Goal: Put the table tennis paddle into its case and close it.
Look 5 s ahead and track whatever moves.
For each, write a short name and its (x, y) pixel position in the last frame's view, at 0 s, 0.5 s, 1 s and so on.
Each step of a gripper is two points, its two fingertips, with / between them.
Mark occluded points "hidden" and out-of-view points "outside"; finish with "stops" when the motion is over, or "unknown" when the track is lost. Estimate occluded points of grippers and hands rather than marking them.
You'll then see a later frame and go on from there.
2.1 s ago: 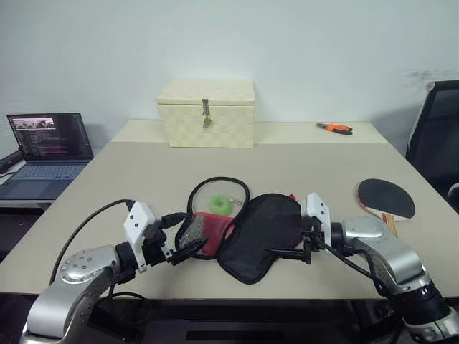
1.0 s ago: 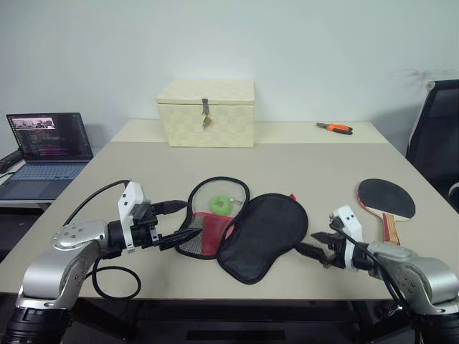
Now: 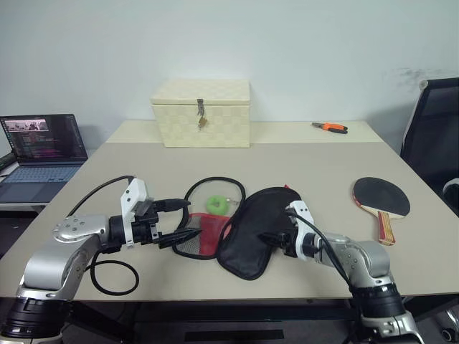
table tennis paddle: (381, 203) (382, 202) (384, 202) (383, 202) (382, 202) (380, 201) (378, 200) (376, 200) (367, 191) (353, 176) (318, 174)
red and black paddle case: (238, 225) (246, 214) (257, 203) (261, 203) (260, 204) (259, 204) (257, 204) (256, 204) stops
green ring zipper pull: (217, 205) (222, 202) (229, 198) (232, 197) (231, 197) (230, 197) (229, 198) (228, 198) stops
left gripper: (191, 203)/(202, 230) (189, 202)/(201, 229) (186, 202)/(199, 229) (191, 201)/(204, 228) (199, 200)/(211, 227) (205, 196)/(217, 224) (207, 195)/(219, 223) (205, 197)/(216, 225) (202, 199)/(214, 227) (199, 201)/(211, 229) (196, 201)/(208, 228)
right gripper: (263, 235)/(257, 236) (277, 215)/(273, 218) (291, 199)/(287, 203) (310, 186)/(304, 194) (339, 175)/(330, 189) (372, 190)/(362, 206) (366, 196)/(359, 210) (371, 205)/(364, 212) (366, 201)/(360, 206) (357, 192)/(351, 196) (327, 192)/(320, 195)

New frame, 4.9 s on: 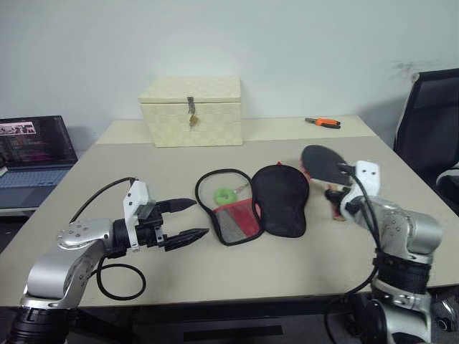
table tennis paddle: (326, 172) (286, 183) (283, 188) (280, 193) (281, 193) (283, 194) (287, 194) (288, 194) (287, 194) (290, 194) (284, 193)
red and black paddle case: (253, 203) (254, 203) (254, 203) (254, 203) (254, 203) (255, 203) (263, 200) (276, 194) (284, 192) (287, 194) (283, 198)
green ring zipper pull: (224, 197) (226, 196) (226, 196) (226, 196) (226, 196) (227, 196) (231, 196) (232, 197) (231, 198) (235, 197) (230, 196)
left gripper: (197, 202)/(209, 229) (190, 194)/(204, 221) (190, 196)/(204, 222) (188, 194)/(203, 220) (173, 198)/(183, 209) (186, 201)/(188, 203) (218, 190)/(220, 193) (248, 171)/(249, 173) (261, 171)/(262, 173) (262, 171)/(263, 173) (249, 167)/(251, 169)
right gripper: (334, 190)/(328, 193) (296, 201)/(289, 204) (293, 205)/(285, 208) (286, 190)/(270, 201) (291, 190)/(275, 206) (294, 191)/(281, 213) (306, 191)/(291, 212) (329, 191)/(310, 207) (337, 190)/(317, 203) (338, 189)/(318, 201) (332, 193)/(312, 202)

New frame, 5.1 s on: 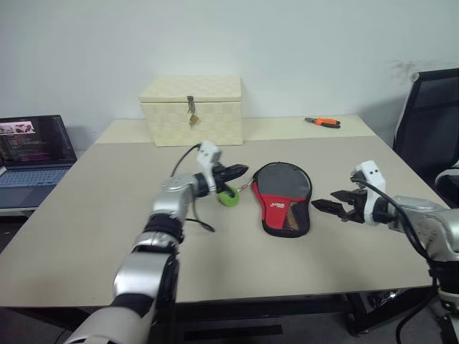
table tennis paddle: (283, 193) (288, 194) (286, 194) (278, 194) (261, 199) (239, 211) (248, 227) (248, 230) stops
red and black paddle case: (283, 199) (288, 199) (286, 199) (278, 199) (261, 204) (239, 218) (248, 240) (248, 242) stops
green ring zipper pull: (229, 196) (233, 196) (232, 196) (226, 197) (213, 202) (196, 210) stops
left gripper: (247, 166)/(249, 168) (223, 169)/(224, 171) (217, 168)/(218, 170) (211, 170)/(212, 172) (206, 184)/(207, 187) (206, 211)/(208, 214) (208, 227)/(209, 230) (204, 220)/(206, 224) (198, 211)/(202, 216) (185, 202)/(197, 209) (194, 204)/(201, 209)
right gripper: (331, 193)/(311, 202) (321, 201)/(301, 205) (312, 203)/(295, 207) (296, 205)/(285, 208) (275, 211)/(270, 213) (255, 224)/(250, 226) (263, 246)/(257, 248) (259, 235)/(251, 243) (255, 220)/(243, 235) (248, 214)/(233, 233) (245, 217)/(230, 236)

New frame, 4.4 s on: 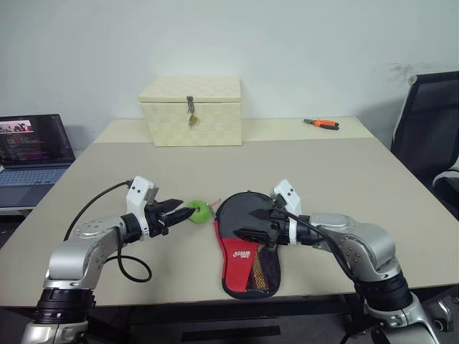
green ring zipper pull: (198, 211) (199, 211) (200, 210) (202, 210) (208, 192) hidden (265, 178) (279, 185) (293, 194) (295, 199) (297, 203)
left gripper: (184, 201)/(196, 209) (192, 203)/(200, 209) (201, 205)/(205, 209) (207, 206)/(209, 209) (210, 190)/(212, 193) (234, 181)/(235, 185) (258, 180)/(258, 184) (282, 186)/(281, 190) (285, 192)/(284, 197) (258, 188)/(260, 196) (232, 184)/(236, 195)
right gripper: (249, 213)/(233, 232) (246, 216)/(231, 235) (243, 219)/(228, 238) (244, 222)/(229, 239) (251, 227)/(236, 243) (254, 243)/(238, 259) (252, 247)/(236, 263) (251, 248)/(234, 265) (255, 243)/(237, 259) (265, 227)/(246, 242) (274, 212)/(255, 224)

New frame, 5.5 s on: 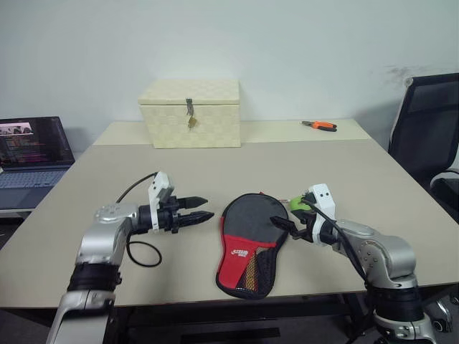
table tennis paddle: (252, 234) (252, 234) (242, 234) (240, 236) (247, 236) (246, 236) (246, 236) (249, 236) (254, 236) (260, 237) (264, 238)
red and black paddle case: (251, 244) (251, 244) (242, 246) (240, 248) (247, 247) (246, 247) (246, 247) (249, 247) (254, 248) (259, 249) (263, 250)
green ring zipper pull: (300, 205) (299, 205) (283, 204) (279, 204) (289, 201) (287, 201) (287, 201) (290, 205) (296, 213) (305, 221) (311, 237)
left gripper: (208, 201)/(214, 214) (209, 202)/(217, 215) (210, 204)/(218, 217) (215, 203)/(222, 216) (225, 204)/(233, 220) (232, 210)/(239, 235) (237, 216)/(242, 241) (242, 220)/(247, 245) (247, 221)/(252, 246) (255, 222)/(258, 248) (259, 223)/(262, 249)
right gripper: (290, 211)/(270, 218) (288, 212)/(274, 216) (273, 209)/(263, 211) (270, 214)/(258, 218) (290, 215)/(273, 227) (299, 199)/(283, 213) (290, 199)/(283, 208) (290, 204)/(287, 209) (295, 213)/(292, 218) (301, 221)/(298, 226) (306, 236)/(304, 243)

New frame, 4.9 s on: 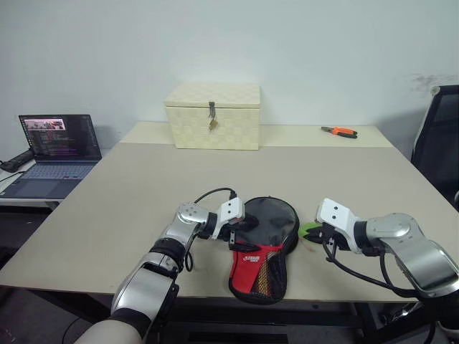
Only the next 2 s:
table tennis paddle: (264, 238) (266, 239) (272, 239) (280, 239) (271, 237)
red and black paddle case: (263, 249) (265, 250) (270, 250) (278, 249) (270, 248)
green ring zipper pull: (310, 231) (316, 260) (308, 310) (298, 318) (284, 313)
left gripper: (259, 223)/(262, 249) (260, 223)/(263, 249) (266, 222)/(269, 248) (273, 222)/(277, 246) (258, 216)/(263, 241)
right gripper: (306, 231)/(303, 236) (310, 259)/(307, 267) (303, 308)/(300, 319) (286, 311)/(284, 329) (303, 235)/(299, 251)

